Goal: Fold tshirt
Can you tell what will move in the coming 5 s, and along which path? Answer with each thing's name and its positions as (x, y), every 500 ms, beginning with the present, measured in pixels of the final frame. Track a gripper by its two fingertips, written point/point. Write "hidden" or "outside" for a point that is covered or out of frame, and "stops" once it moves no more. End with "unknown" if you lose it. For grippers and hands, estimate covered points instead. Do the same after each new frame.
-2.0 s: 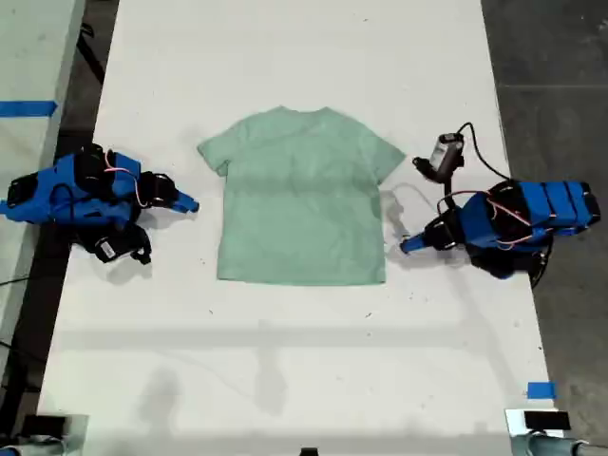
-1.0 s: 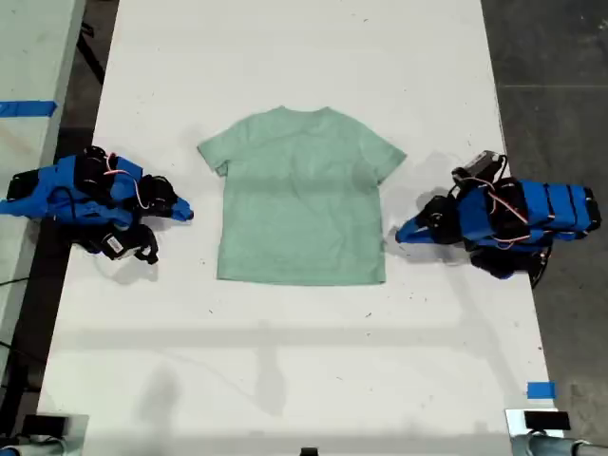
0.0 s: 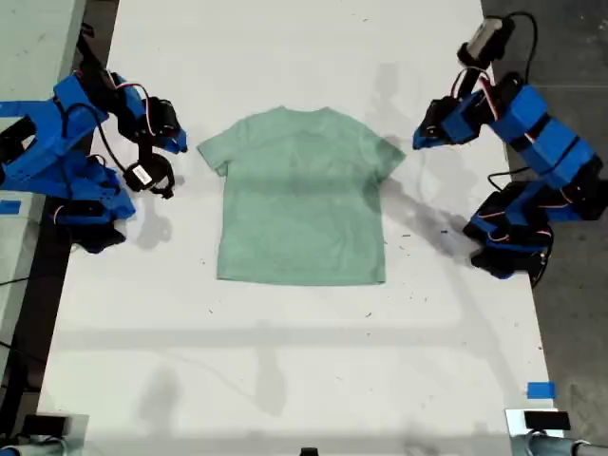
left gripper: (185, 149)/(178, 153) (183, 128)/(173, 133) (183, 128)/(173, 134) (184, 129)/(173, 134) (184, 130)/(174, 135) (184, 131)/(175, 137) (186, 132)/(175, 138) (189, 134)/(175, 140) (191, 136)/(176, 141) (225, 117)/(195, 130) (238, 119)/(209, 136)
right gripper: (413, 143)/(416, 148) (401, 114)/(418, 121) (382, 133)/(417, 140) (375, 153)/(403, 155) (369, 142)/(386, 144) (363, 130)/(369, 133) (358, 130)/(370, 134) (352, 132)/(376, 138) (347, 134)/(382, 142) (356, 138)/(390, 146) (361, 139)/(395, 148)

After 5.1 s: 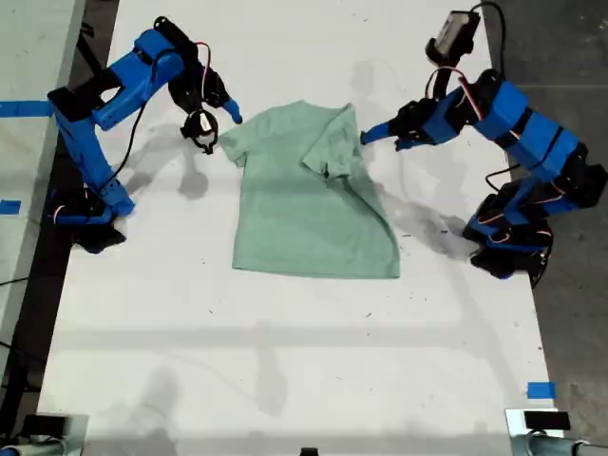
left gripper: (239, 121)/(211, 139) (239, 134)/(227, 145) (226, 128)/(220, 136) (257, 138)/(248, 143) (289, 145)/(275, 146) (272, 134)/(244, 133) (213, 179)/(188, 180) (209, 195)/(183, 195) (216, 200)/(192, 199) stops
right gripper: (362, 139)/(396, 148) (372, 153)/(406, 162) (376, 160)/(409, 168) (378, 161)/(411, 170) (380, 162)/(412, 172) (383, 168)/(414, 178) (388, 186)/(419, 197) (380, 203)/(415, 209) (374, 231)/(403, 230) (390, 225)/(396, 228) (392, 225)/(397, 228)

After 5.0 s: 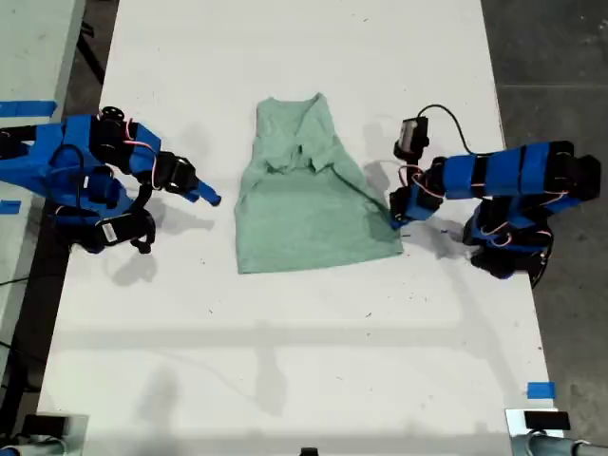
light green t-shirt: (311, 188) (314, 189) (314, 189) (314, 189) (314, 189) (325, 192) (321, 192) (314, 191) stops
left gripper: (219, 201)/(195, 200) (219, 202)/(196, 201) (219, 203)/(196, 202) (218, 203)/(195, 202) (218, 203)/(194, 202) (218, 204)/(194, 203) (218, 204)/(194, 203) (218, 205)/(194, 204) (218, 206)/(194, 205) (220, 207)/(196, 206) (233, 214)/(207, 212)
right gripper: (392, 225)/(397, 228) (393, 219)/(399, 221) (389, 217)/(406, 217) (379, 210)/(408, 211) (371, 220)/(403, 219) (388, 219)/(398, 220) (373, 217)/(377, 218) (332, 222)/(351, 223) (301, 226)/(342, 227) (321, 208)/(369, 213) (345, 195)/(390, 203)

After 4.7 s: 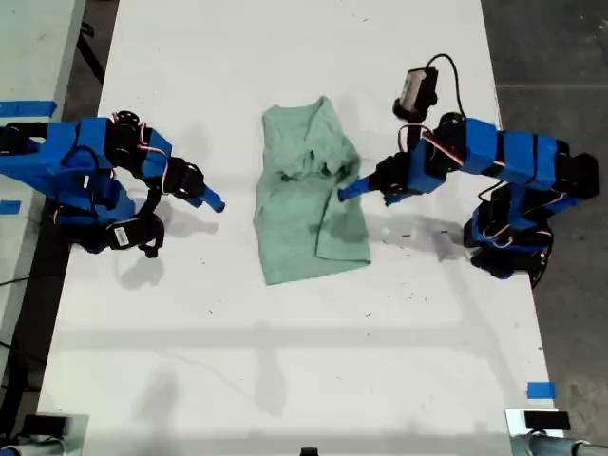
light green t-shirt: (312, 191) (312, 191) (312, 191) (312, 191) (308, 190) (299, 190) (296, 189) stops
left gripper: (222, 208)/(198, 206) (239, 219)/(214, 217) (256, 230)/(230, 227) (274, 240)/(246, 237) (270, 238)/(257, 237) (253, 229)/(246, 231) (270, 225)/(261, 226) (300, 222)/(284, 222) (279, 209)/(249, 207) (267, 211)/(232, 208) (261, 223)/(227, 219)
right gripper: (339, 196)/(386, 203) (348, 194)/(394, 202) (358, 192)/(402, 201) (367, 190)/(409, 200) (369, 195)/(411, 204) (371, 197)/(413, 205) (371, 199)/(413, 206) (372, 201)/(413, 209) (372, 204)/(414, 212) (359, 213)/(401, 219) (336, 226)/(380, 229)

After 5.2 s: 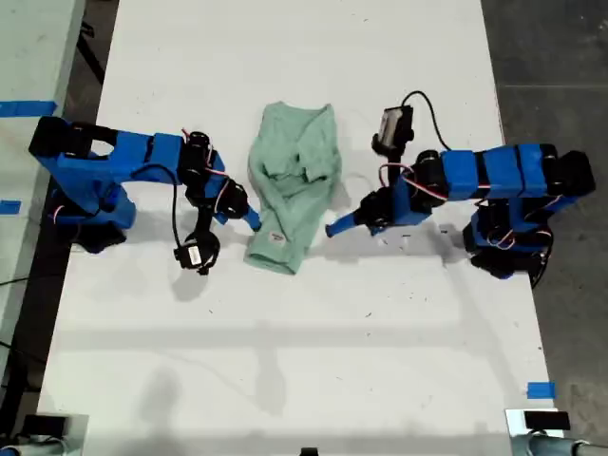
light green t-shirt: (294, 186) (294, 186) (295, 186) (301, 197) (307, 215) (313, 224) (322, 199) (326, 189) stops
left gripper: (258, 228)/(224, 223) (265, 233)/(235, 229) (285, 237)/(257, 241) (273, 245)/(268, 245) (277, 243)/(272, 245) (279, 232)/(273, 234) (269, 184)/(262, 185) (247, 161)/(239, 162) (216, 154)/(207, 156) (192, 171)/(186, 175) (193, 196)/(188, 199)
right gripper: (327, 231)/(371, 233) (287, 250)/(331, 245) (286, 249)/(317, 246) (309, 252)/(314, 256) (311, 255)/(316, 260) (316, 247)/(321, 252) (334, 193)/(339, 196) (358, 169)/(367, 173) (385, 166)/(401, 172) (413, 188)/(418, 194) (405, 231)/(409, 236)

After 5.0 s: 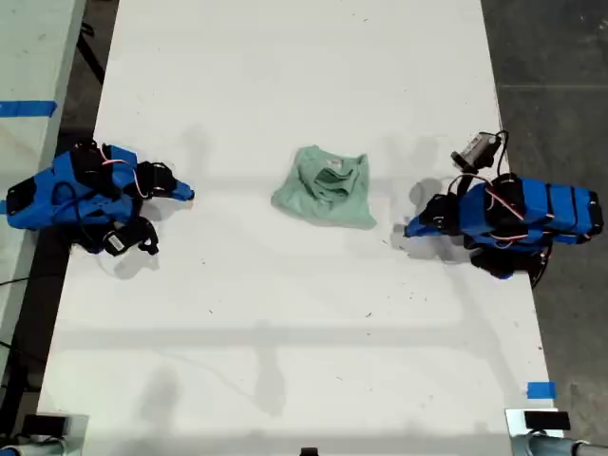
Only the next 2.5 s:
right gripper: (405, 231)/(409, 236) (399, 219)/(417, 221) stops

